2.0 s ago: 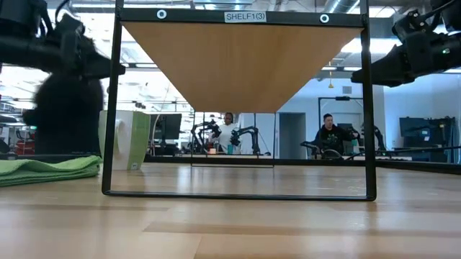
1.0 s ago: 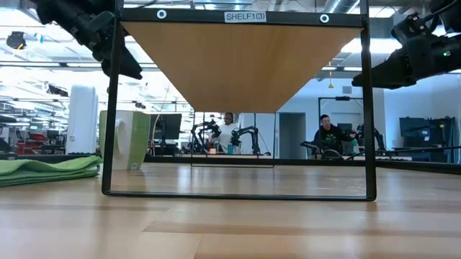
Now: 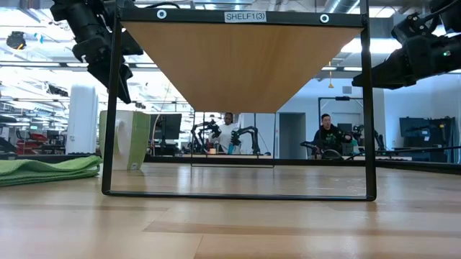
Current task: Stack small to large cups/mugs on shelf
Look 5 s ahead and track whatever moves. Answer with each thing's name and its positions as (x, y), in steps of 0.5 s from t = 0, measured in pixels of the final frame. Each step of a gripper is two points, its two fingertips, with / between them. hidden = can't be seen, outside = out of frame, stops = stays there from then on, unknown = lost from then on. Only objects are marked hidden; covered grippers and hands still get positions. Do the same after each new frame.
green and white mug: (125, 140) (125, 140) (125, 140) (125, 140) (125, 140) (125, 140) (125, 140) (125, 140) (125, 140) (125, 137) (127, 131)
robot's left gripper: (130, 101)/(125, 98) (128, 105)/(124, 102) (128, 105)/(125, 101) (128, 106)/(124, 103) (130, 129)/(126, 128) (134, 132)/(131, 131) stops

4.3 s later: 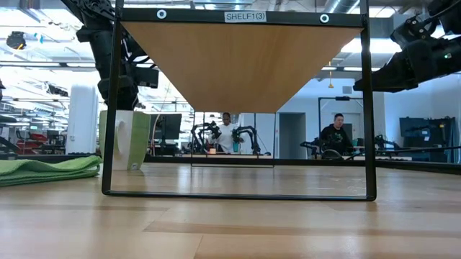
green and white mug: (125, 140) (126, 133) (127, 127) (129, 120) (134, 65) (143, 31) (167, 9) (203, 1) (222, 0) (226, 2) (228, 10)
robot's left gripper: (134, 132)/(133, 131) (134, 131)/(134, 131) (134, 131)/(133, 131) (137, 114)/(137, 114) (135, 67)/(135, 67) (150, 34)/(150, 34) (161, 15)/(161, 15) (192, 1)/(192, 1) (202, 8)/(202, 8) (203, 11)/(203, 11) (208, 24)/(208, 24)
robot's right gripper: (355, 84)/(353, 88) (355, 84)/(353, 88) (355, 84)/(353, 88) (356, 89)/(354, 92) (357, 92)/(355, 94) (357, 92)/(355, 94) (359, 96)/(356, 97) (361, 101)/(359, 103) (364, 106)/(361, 108) stops

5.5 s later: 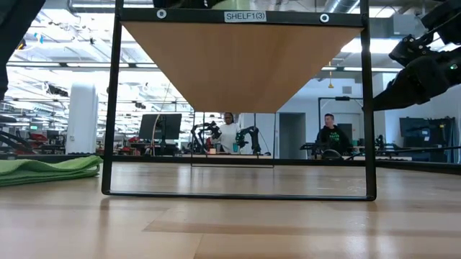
green and white mug: (230, 22) (232, 25) (233, 29) hidden hidden hidden hidden (241, 27) (241, 27) hidden hidden
robot's left gripper: (211, 39)/(211, 39) (211, 40)/(211, 40) (212, 43)/(212, 43) (214, 51)/(214, 51) (214, 50)/(215, 50) (213, 49)/(216, 49) (217, 49)/(220, 48) (218, 39)/(222, 38) stops

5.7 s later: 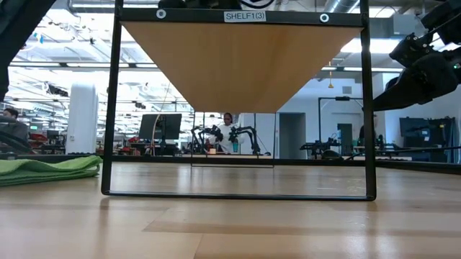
robot's left gripper: (212, 48)/(220, 46) (209, 47)/(222, 43) (208, 43)/(222, 39) (209, 43)/(223, 39) (213, 31)/(226, 26) (213, 30)/(226, 25) (212, 25)/(224, 20) (211, 24)/(224, 18) (204, 7)/(215, 1) outside outside

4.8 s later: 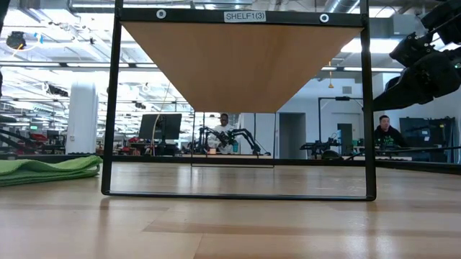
robot's left gripper: outside outside (119, 15)/(124, 14) (112, 50)/(116, 50) (126, 25)/(127, 20) (133, 42)/(134, 38) (130, 63)/(131, 60) (131, 84)/(132, 82) (129, 92)/(130, 91) stops
robot's right gripper: (368, 105)/(362, 110) (368, 105)/(362, 109) (368, 105)/(362, 109) (368, 105)/(362, 109) (367, 104)/(361, 107) (366, 105)/(361, 107) (366, 105)/(361, 107) (366, 104)/(361, 107) (366, 45)/(357, 60) (368, 1)/(361, 27) (380, 3)/(391, 30)

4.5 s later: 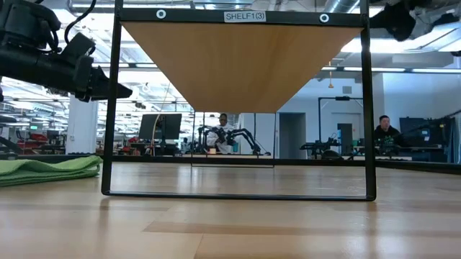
robot's right gripper: (368, 1)/(361, 27) (380, 3)/(391, 30) outside/(451, 7) outside outside outside outside outside outside outside outside

